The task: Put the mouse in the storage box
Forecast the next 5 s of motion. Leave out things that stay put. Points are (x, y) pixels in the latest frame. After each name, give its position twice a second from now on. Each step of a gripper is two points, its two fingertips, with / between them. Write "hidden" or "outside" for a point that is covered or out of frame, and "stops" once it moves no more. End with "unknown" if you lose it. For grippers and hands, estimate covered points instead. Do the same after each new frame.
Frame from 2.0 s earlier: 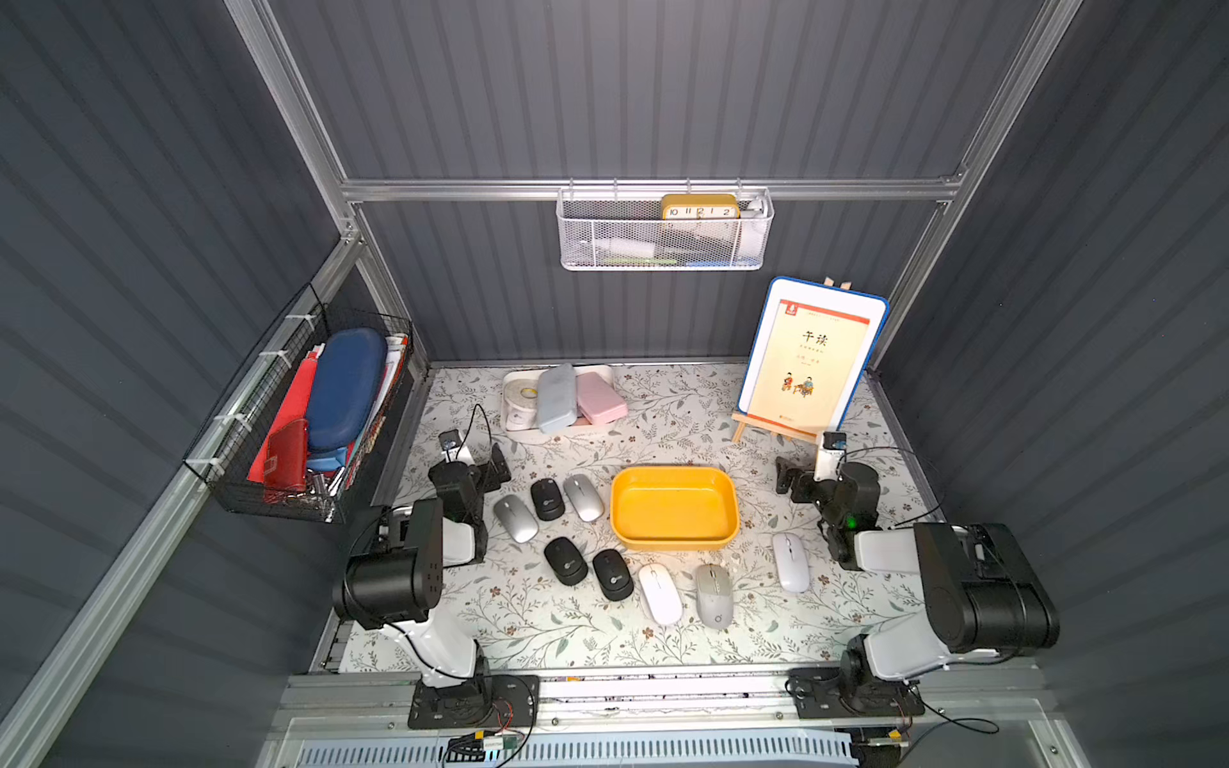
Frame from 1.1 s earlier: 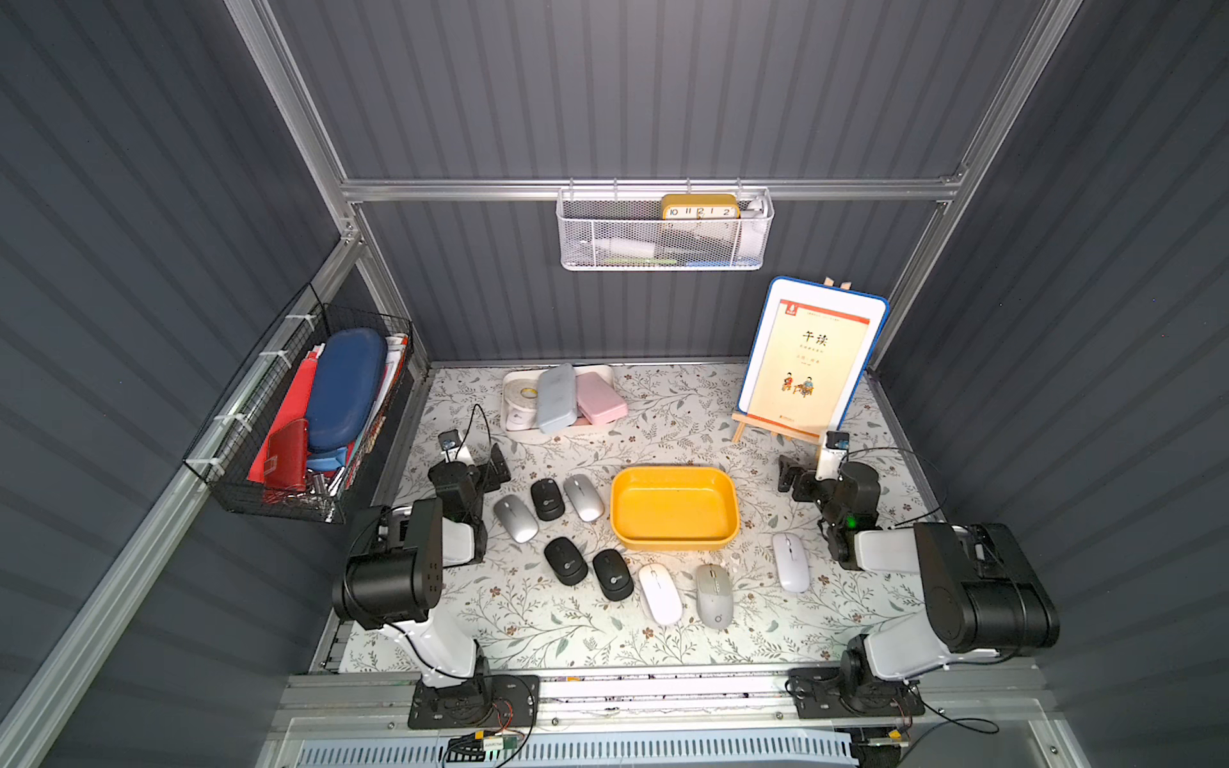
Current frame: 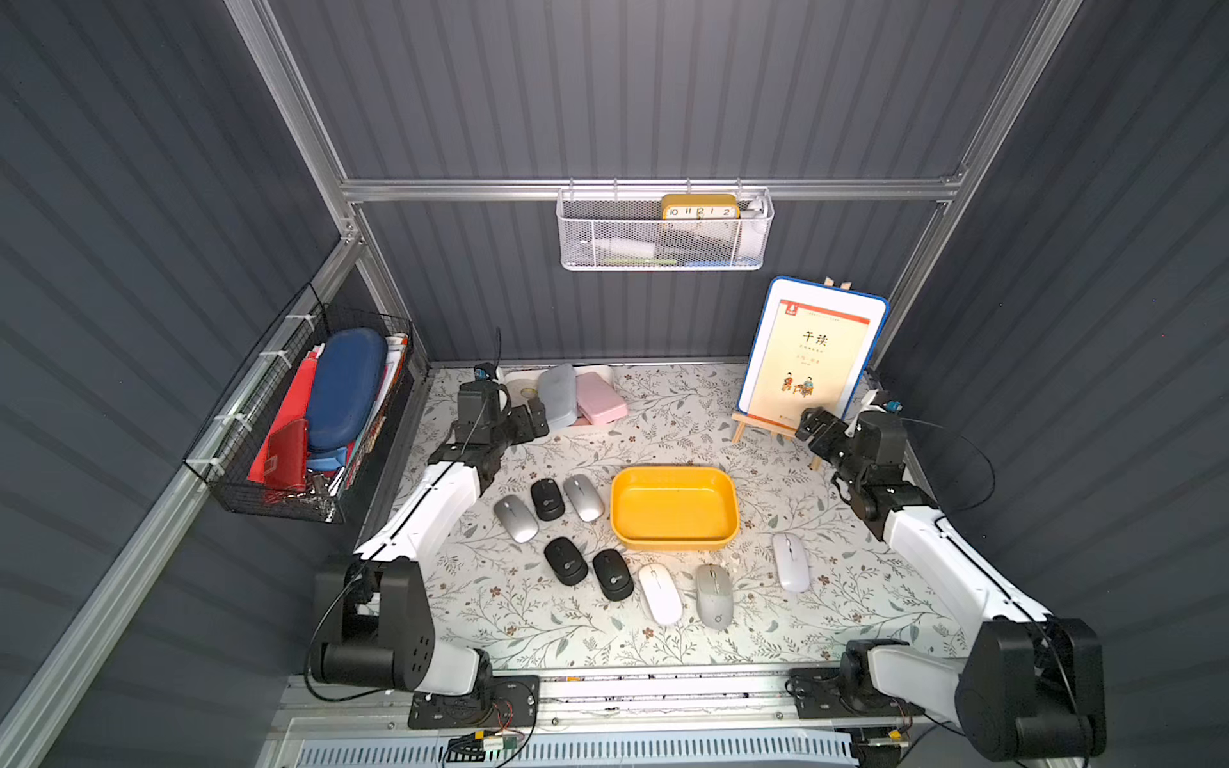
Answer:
robot's left gripper: (498, 416)/(542, 407) (522, 418)/(540, 404) (554, 430)/(554, 430) (530, 446)/(546, 428) (537, 504)/(565, 489) (544, 505)/(572, 493) (562, 510)/(587, 498) (584, 556)/(605, 540) (607, 582)/(632, 568) stops
robot's right gripper: (811, 410)/(851, 433) (819, 445)/(820, 446) (797, 454)/(804, 460) (798, 484)/(831, 501) (780, 544)/(818, 561) (751, 514)/(789, 517) (709, 583)/(751, 587) (693, 579)/(735, 585) (694, 591)/(737, 595) (690, 593)/(728, 595) (690, 600)/(723, 599)

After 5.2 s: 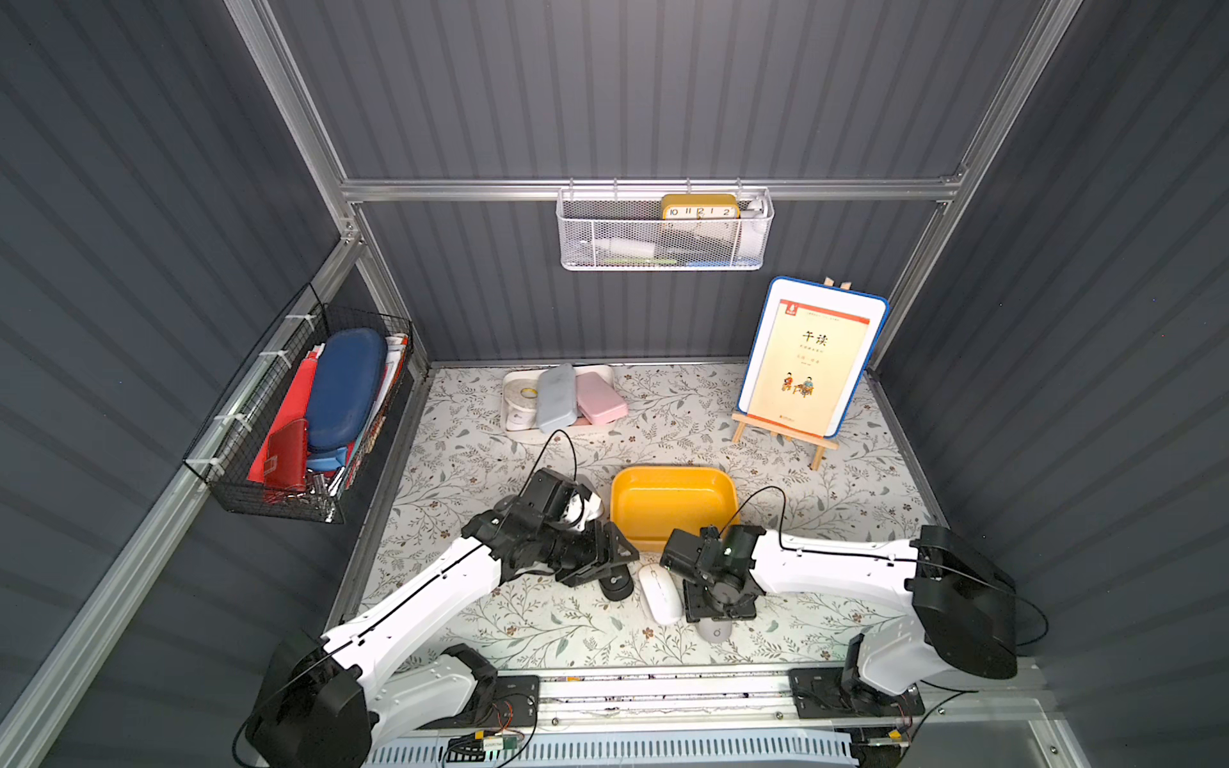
grey computer mouse: (712, 611) (712, 597) (683, 542) (656, 499) (648, 504) stops
robot's left gripper: (610, 572)/(636, 557) (608, 566)/(634, 552) (582, 517)/(608, 500) (560, 500)/(585, 482) (570, 501)/(593, 484) (572, 499)/(595, 482) (575, 500)/(597, 483) (577, 501)/(598, 484) (575, 504)/(595, 488) (585, 582)/(605, 564) (585, 585)/(606, 565)
robot's right gripper: (690, 607)/(724, 605) (688, 594)/(723, 591) (667, 537)/(701, 531) (635, 498)/(666, 493) (630, 495)/(660, 494) (627, 502)/(657, 501) (624, 504)/(655, 504) (621, 499)/(656, 500) (631, 500)/(670, 496) (650, 596)/(690, 582) (636, 596)/(678, 583)

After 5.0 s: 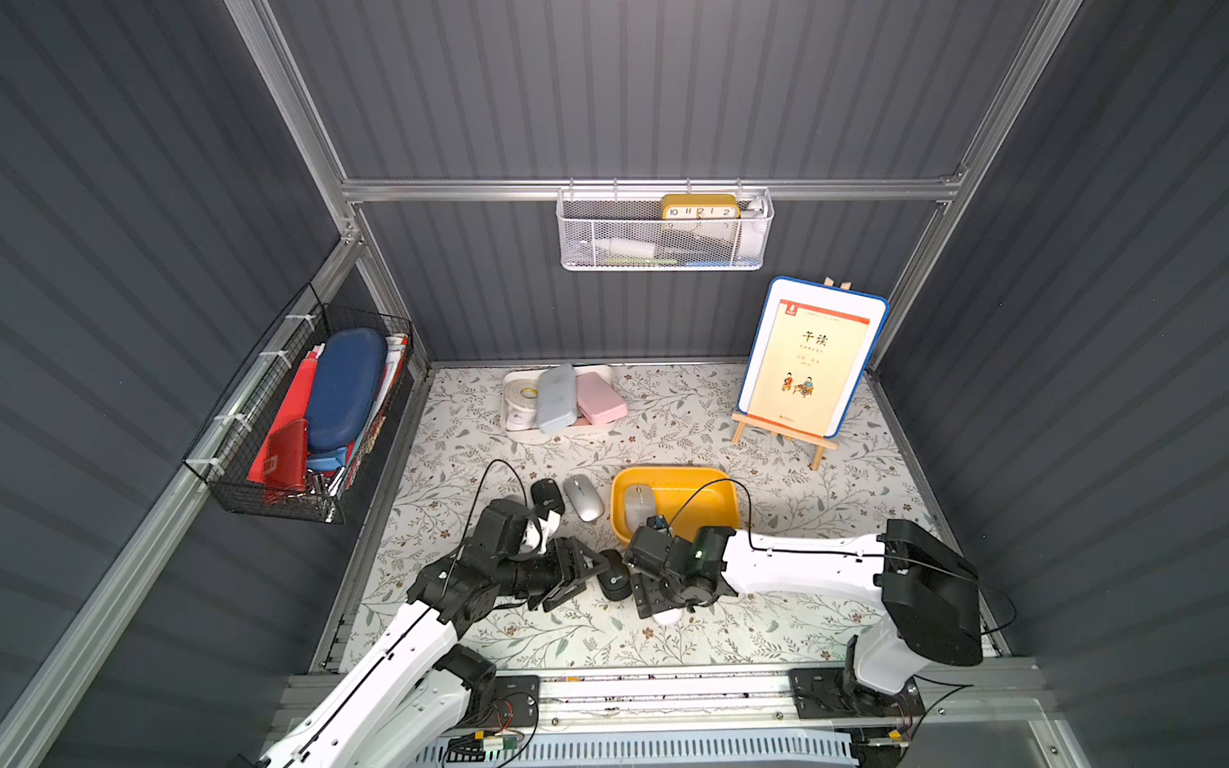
slim white computer mouse: (661, 593) (661, 593) (663, 593) (668, 595) hidden hidden (684, 511) (678, 513) stops
robot's left gripper: (585, 585)/(606, 565) (589, 582)/(611, 562) (589, 582)/(611, 562) (591, 575)/(613, 556) (590, 562)/(613, 544) (600, 505)/(624, 489) (589, 498)/(611, 482) (589, 497)/(611, 481) (593, 501)/(615, 484) (589, 503)/(612, 487) (608, 543)/(635, 531)
robot's right gripper: (636, 596)/(678, 583) (642, 599)/(679, 587) (645, 598)/(675, 589) (649, 600)/(679, 590) (641, 581)/(673, 569) (672, 506)/(704, 502) (667, 514)/(696, 508) (661, 517)/(690, 511) (659, 514)/(691, 508) (658, 498)/(693, 492) (661, 516)/(698, 506)

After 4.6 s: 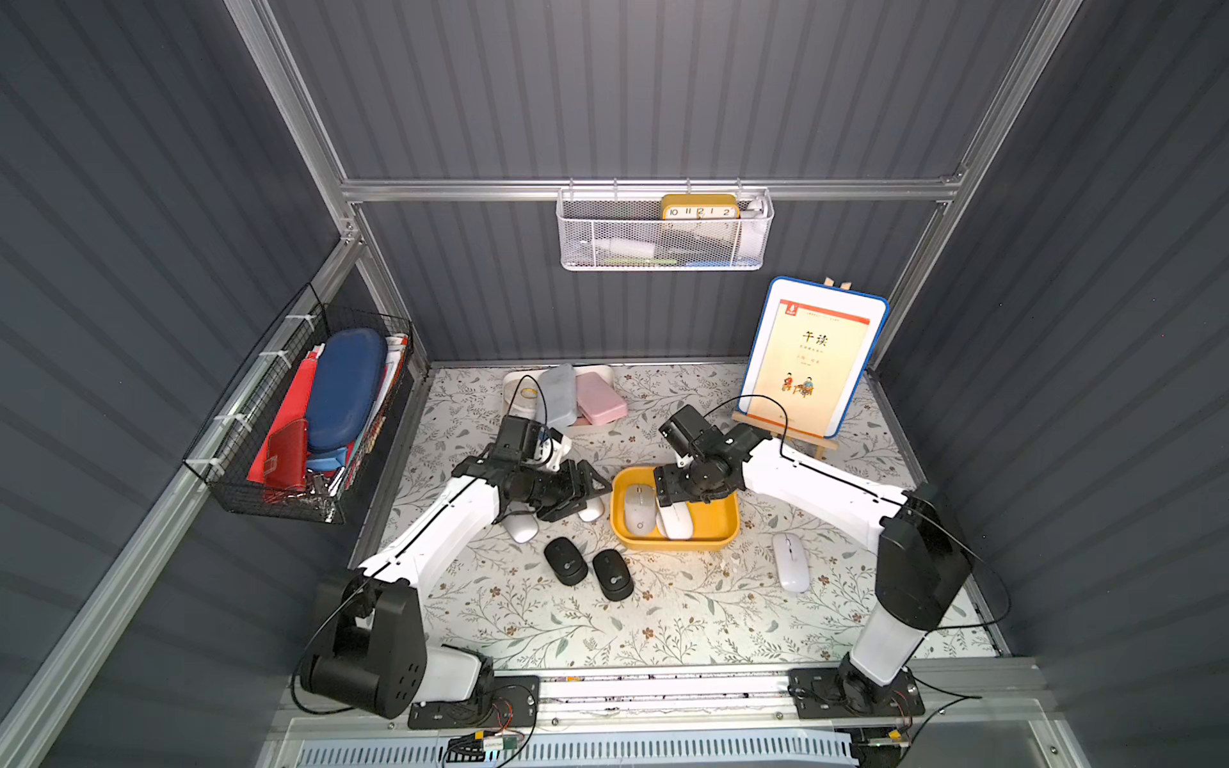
white computer mouse: (791, 563) (791, 563) (791, 563) (791, 562) (788, 561) (784, 560) (783, 552) (764, 521) (715, 495) (701, 506) (702, 505)
robot's left gripper: (587, 505)/(610, 489) (626, 554)/(654, 544) (688, 525)/(718, 520) (700, 533)/(727, 528) (701, 534)/(728, 528) (699, 537)/(727, 531) (697, 537)/(725, 532) (677, 515)/(704, 506) (622, 486)/(645, 470) (621, 494)/(645, 478) (622, 506)/(645, 489)
robot's right gripper: (658, 492)/(693, 485) (695, 514)/(734, 511) (775, 535)/(818, 551) (768, 553)/(812, 568) (763, 554)/(799, 566) (764, 553)/(798, 564) (767, 549)/(798, 560) (752, 512)/(784, 518) (696, 489)/(725, 488) (684, 507)/(712, 504) (684, 506)/(712, 504)

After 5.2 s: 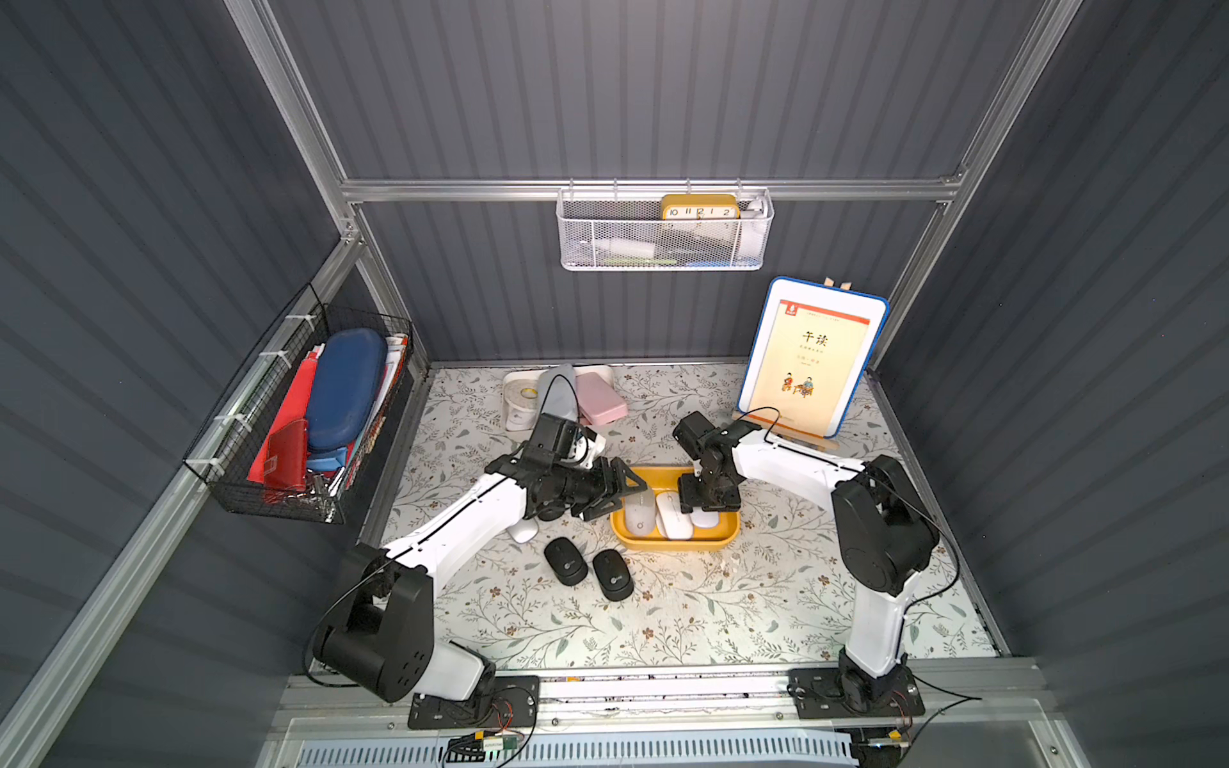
robot's left gripper: (622, 505)/(645, 488) (623, 505)/(646, 488) (617, 506)/(641, 490) (576, 564)/(600, 545) (550, 581)/(573, 555) (554, 572)/(577, 545) (553, 570)/(575, 544) (546, 573)/(570, 547) (545, 578)/(570, 551) (546, 573)/(570, 546) (552, 551)/(576, 525)
robot's right gripper: (685, 506)/(714, 504) (685, 512)/(714, 510) (684, 491)/(718, 489) (641, 546)/(674, 535) (603, 587)/(640, 566) (592, 581)/(629, 560) stops

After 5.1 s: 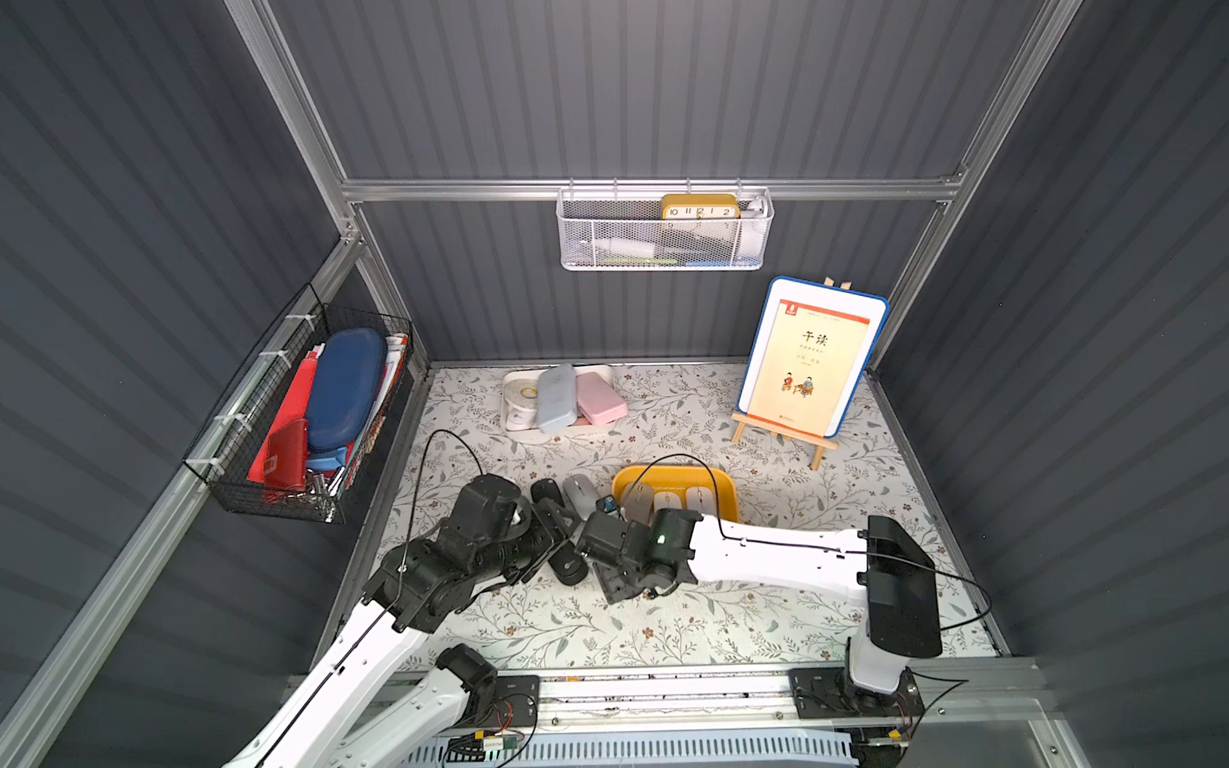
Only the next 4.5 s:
black computer mouse: hidden (689, 515) (700, 509) (705, 507) (707, 505) (714, 507) (714, 507) hidden hidden hidden
robot's left gripper: (553, 545)/(577, 519) (595, 515)/(621, 498) (646, 482)/(671, 472) (649, 483)/(673, 474) (648, 485)/(673, 475) (645, 487)/(671, 478) (625, 488)/(653, 475) (558, 562)/(588, 533) (548, 569)/(577, 541) (556, 567)/(586, 543)
robot's right gripper: (604, 577)/(634, 561) (667, 514)/(698, 507) (686, 508)/(716, 505) (689, 507)/(719, 505) (692, 506)/(723, 504) (696, 504)/(730, 503) (685, 502)/(719, 498) (662, 518)/(701, 507) (651, 571)/(675, 555) (654, 566)/(682, 550)

